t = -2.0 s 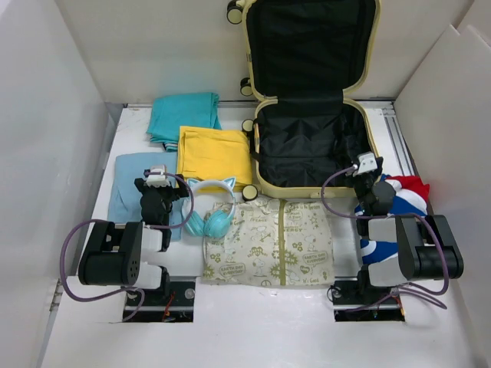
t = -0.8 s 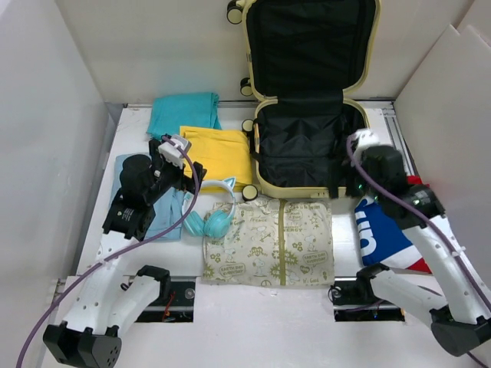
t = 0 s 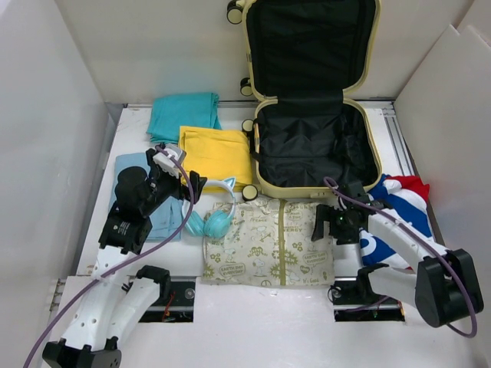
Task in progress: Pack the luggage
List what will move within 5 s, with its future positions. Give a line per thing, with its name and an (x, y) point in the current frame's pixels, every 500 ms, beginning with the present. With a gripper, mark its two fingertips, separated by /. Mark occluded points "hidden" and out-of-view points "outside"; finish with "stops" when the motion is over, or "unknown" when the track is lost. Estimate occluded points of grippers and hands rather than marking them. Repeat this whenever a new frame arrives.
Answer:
cream printed zip garment: (269, 242) (269, 242) (268, 244) (274, 238) (288, 214) (305, 180) (323, 142) stops
teal cat-ear headphones: (209, 209) (209, 209) (210, 209) (213, 212) (220, 216) (228, 221) (234, 225) stops
robot's left gripper: (179, 162)/(207, 177) (178, 161)/(206, 177) (176, 161)/(205, 176) (172, 157)/(202, 172) (169, 155)/(199, 170) (167, 154)/(198, 169) (170, 156)/(199, 170) stops
robot's right gripper: (312, 239)/(335, 243) (314, 239)/(317, 240) (312, 237)/(313, 237) (305, 222)/(306, 222) (311, 175)/(312, 174) (330, 117)/(331, 117) (344, 106)/(344, 106) (354, 113)/(354, 114) (353, 105)/(379, 104) (281, 164)/(300, 149) (286, 173)/(296, 167)

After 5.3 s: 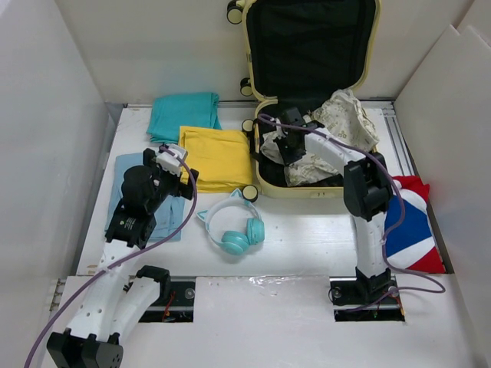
cream printed zip garment: (322, 141) (318, 142) (313, 144) (311, 144) (311, 144) (311, 144) (311, 144) (311, 144) (311, 144) (313, 142) (314, 140)
robot's left gripper: (168, 160)/(197, 174) (164, 160)/(194, 174) (161, 159)/(191, 173) (160, 160)/(190, 173) (158, 160)/(188, 173) (169, 155)/(198, 169) (177, 155)/(204, 170) (175, 152)/(203, 168) (174, 150)/(202, 165) (168, 147)/(198, 162) (164, 147)/(195, 161)
robot's right gripper: (287, 164)/(287, 164) (271, 144)/(271, 144) (265, 140)/(282, 141) (265, 121)/(265, 121) (267, 128)/(284, 127) (382, 184)/(400, 207) (394, 224)/(398, 251) (376, 218)/(387, 243) (348, 215)/(373, 225) (358, 215)/(381, 229) (356, 222)/(370, 229)

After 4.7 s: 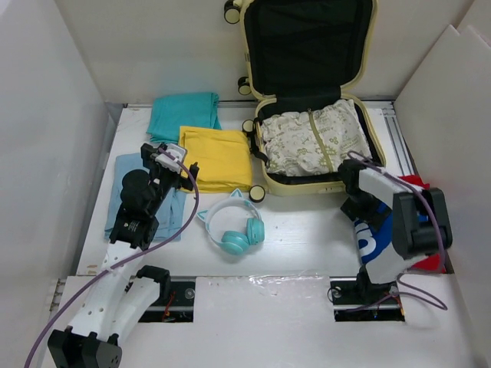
blue, white and red sweater: (397, 224) (386, 227) (347, 232) (338, 232) (338, 232) (336, 232) (336, 232) (336, 232) (331, 235) stops
robot's left gripper: (166, 147)/(197, 162) (163, 147)/(194, 161) (162, 146)/(193, 161) (163, 147)/(193, 162) (162, 147)/(193, 162) (161, 148)/(192, 162) (161, 148)/(192, 162) (159, 147)/(191, 162) (159, 147)/(191, 161) stops
robot's right gripper: (355, 220)/(377, 233) (359, 225)/(361, 226) (300, 220)/(313, 223) (324, 193)/(348, 206) (362, 213)/(382, 232) (354, 221)/(372, 239) (355, 225)/(356, 226) (363, 220)/(364, 221) (357, 225)/(365, 235) (348, 217)/(365, 236) (342, 220)/(343, 221)

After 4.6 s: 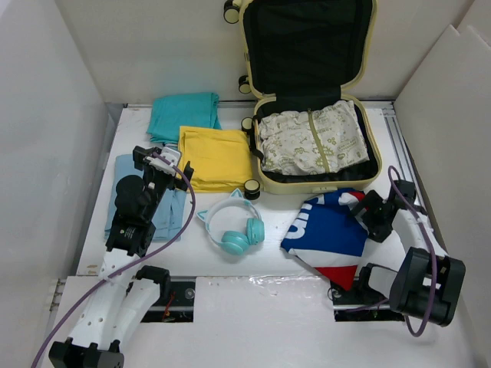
blue, white and red sweater: (329, 235) (329, 233) (329, 232) (328, 223) (322, 180) (316, 137) (308, 111) (305, 114) (305, 127) (305, 129) (306, 132)
robot's left gripper: (157, 147)/(189, 160) (154, 147)/(187, 160) (151, 147)/(185, 160) (152, 147)/(185, 159) (152, 146)/(185, 159) (153, 146)/(186, 159) (152, 151)/(184, 163) (148, 152)/(181, 163) (148, 152)/(180, 163) (154, 152)/(184, 161) (165, 161)/(192, 165)
robot's right gripper: (347, 215)/(363, 233) (342, 220)/(343, 221) (346, 214)/(348, 216) (356, 213)/(359, 215) (369, 195)/(371, 197) (348, 128)/(350, 131) (329, 91)/(330, 94) (316, 114)/(315, 116) (322, 118)/(331, 139) (330, 114)/(336, 119) (317, 142)/(318, 142)

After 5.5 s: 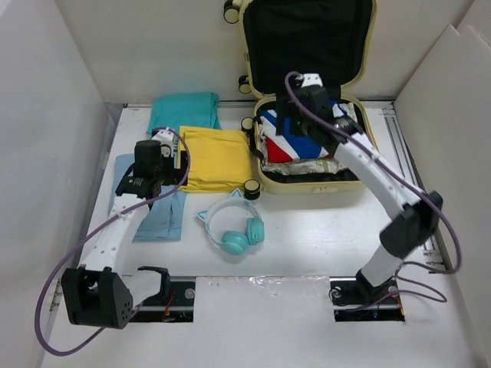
robot's left gripper: (154, 170)/(184, 173) (142, 174)/(173, 174) (103, 168)/(131, 164) (101, 199)/(127, 193) (107, 199)/(131, 197) (127, 197)/(131, 197) (127, 194)/(130, 193) (125, 191)/(128, 190) (124, 202)/(133, 199) (131, 198)/(134, 197) (130, 188)/(133, 186)
robot's right gripper: (280, 126)/(307, 125) (239, 217)/(264, 206) (238, 219)/(263, 208) (237, 220)/(261, 207) (239, 222)/(263, 208) (244, 217)/(268, 204) (249, 215)/(274, 202) (255, 212)/(280, 199) (259, 212)/(284, 200) (263, 213)/(289, 201) (265, 213)/(290, 200)

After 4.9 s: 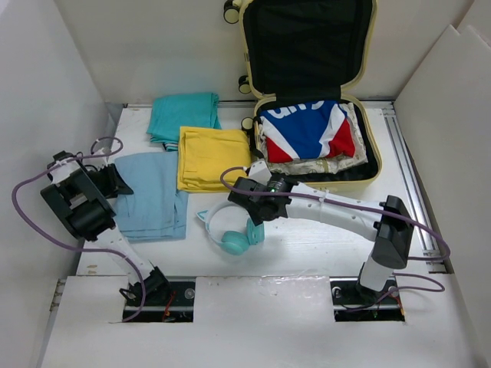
light blue folded garment: (149, 197) (138, 183) (146, 169) (155, 151) (165, 136) (173, 133) (174, 132) (178, 138) (193, 145) (236, 135) (318, 103)
robot's left gripper: (130, 192)/(133, 191) (124, 172)/(128, 170) (130, 154)/(134, 153) (142, 137)/(147, 137) (160, 118)/(164, 119) (169, 116)/(173, 117) (170, 116)/(173, 118) (175, 122)/(178, 123) (177, 127)/(180, 128) (152, 112)/(176, 114) (145, 119)/(171, 121)
robot's right gripper: (265, 213)/(290, 201) (265, 211)/(290, 199) (259, 207)/(284, 194) (224, 192)/(250, 177) (215, 144)/(235, 140) (209, 155)/(224, 155) (204, 161)/(212, 160) (205, 164)/(206, 162) (205, 159)/(206, 158) (248, 118)/(251, 119) (320, 89)/(323, 92)

